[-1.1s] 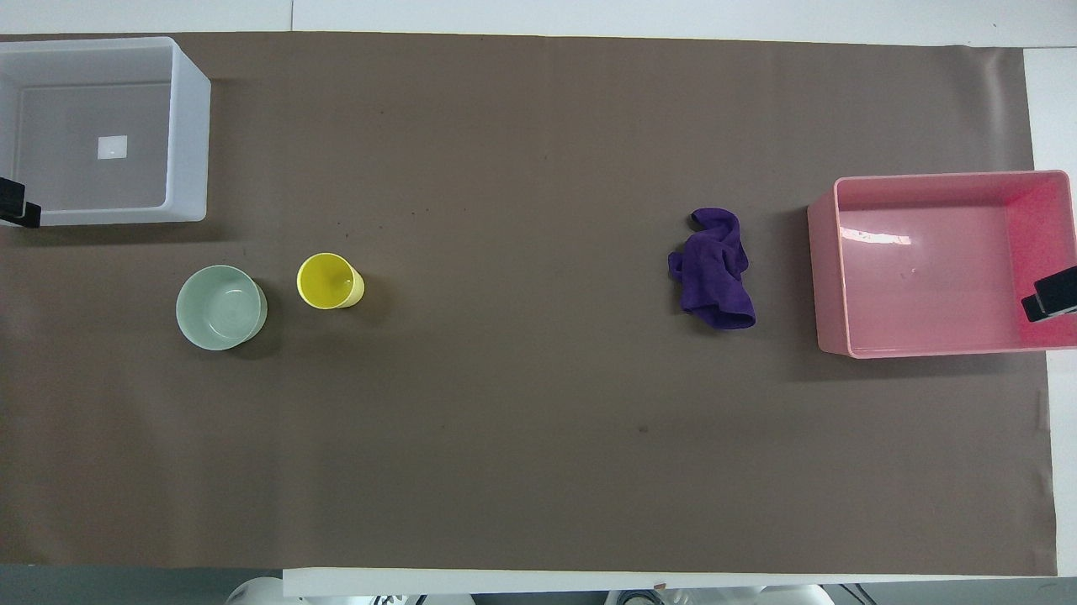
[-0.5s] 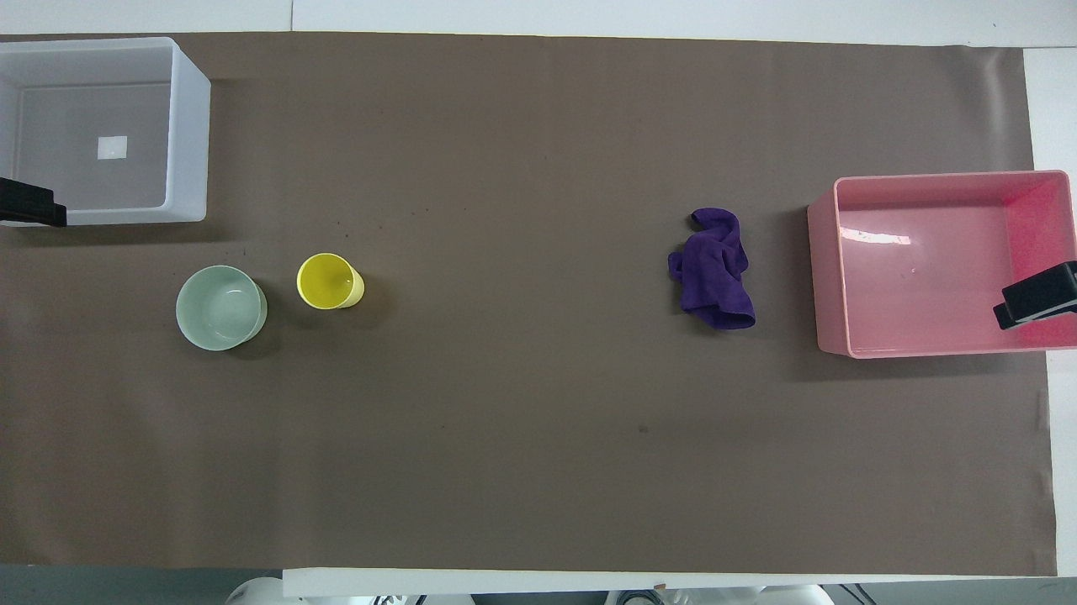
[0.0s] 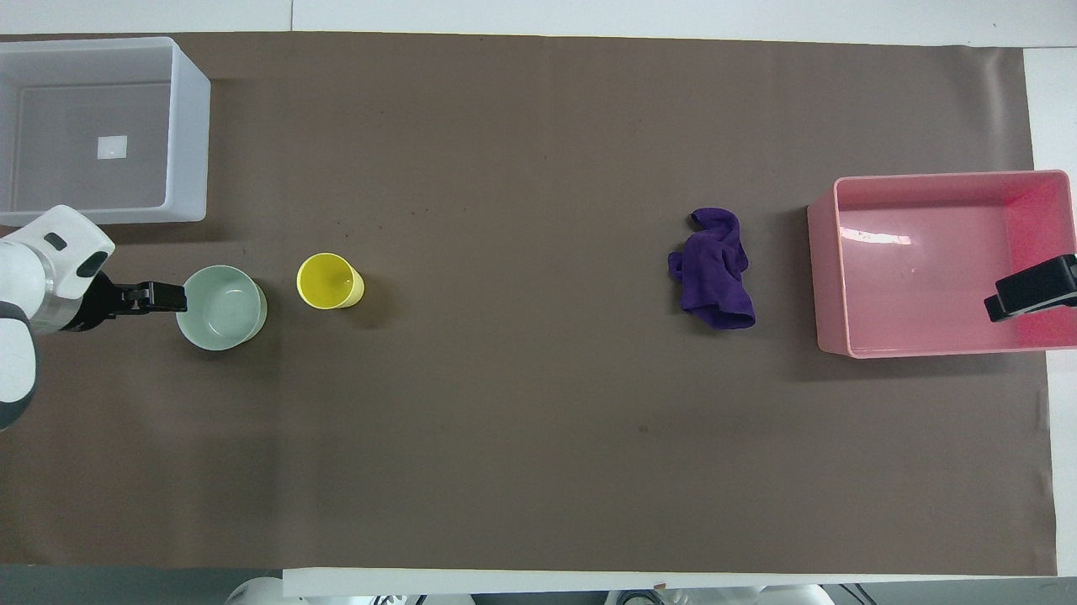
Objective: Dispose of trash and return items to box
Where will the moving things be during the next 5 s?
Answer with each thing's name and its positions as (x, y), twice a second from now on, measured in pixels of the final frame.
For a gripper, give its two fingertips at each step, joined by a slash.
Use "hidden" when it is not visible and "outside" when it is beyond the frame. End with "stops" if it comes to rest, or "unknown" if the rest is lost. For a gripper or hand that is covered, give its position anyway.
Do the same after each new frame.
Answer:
pale green bowl: (220, 308) (222, 304) (185, 271) (90, 188) (64, 99) (88, 100) (98, 108) stops
purple cloth: (712, 271) (712, 271) (712, 271) (712, 271) (712, 271) (712, 271) (729, 265) (786, 244) (955, 260) (967, 284) (922, 287)
robot's left gripper: (179, 303)/(113, 310) (216, 303)/(186, 308) (157, 292)/(155, 292) (30, 189)/(28, 189) (24, 110)/(22, 111) (58, 105)/(51, 107) (68, 80)/(3, 92) (13, 115)/outside (164, 178)/(79, 186) (286, 247)/(215, 253) (310, 286)/(252, 291)
robot's right gripper: outside/(995, 309) outside/(994, 299) (1003, 232)/(916, 246) (810, 236)/(740, 250) (760, 268)/(700, 282) (737, 282)/(685, 295) (727, 289)/(719, 291) (775, 259)/(768, 260) (982, 262)/(974, 262) (992, 296)/(986, 297) (940, 296)/(928, 297)

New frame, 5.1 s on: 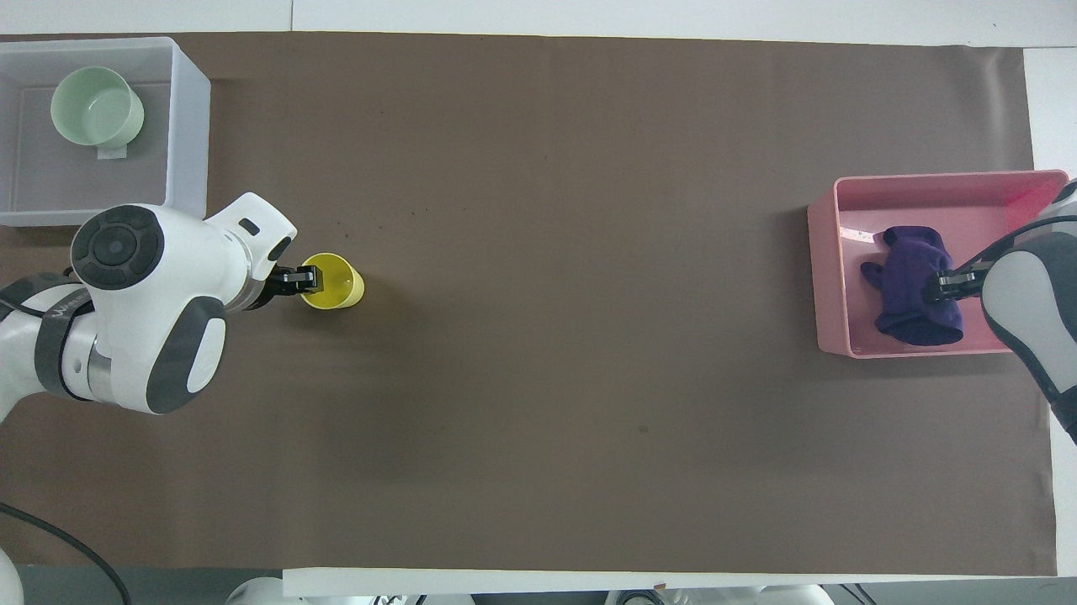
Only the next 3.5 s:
yellow cup: (332, 281) (341, 250) (165, 118) (61, 127) (85, 122) stops
robot's left gripper: (309, 285)/(261, 289) (318, 259)/(316, 259) (110, 125)/(108, 126) (27, 140)/(25, 141) (56, 133)/(55, 134) (78, 123)/(52, 139) (70, 110)/(2, 142) (97, 183)/(5, 199)
robot's right gripper: (945, 294)/(924, 296) (988, 257)/(920, 267) (984, 253)/(907, 261) (1009, 270)/(924, 275) (1048, 299)/(958, 306) (1044, 325)/(955, 332) (1043, 325)/(954, 334) (1055, 313)/(964, 321)

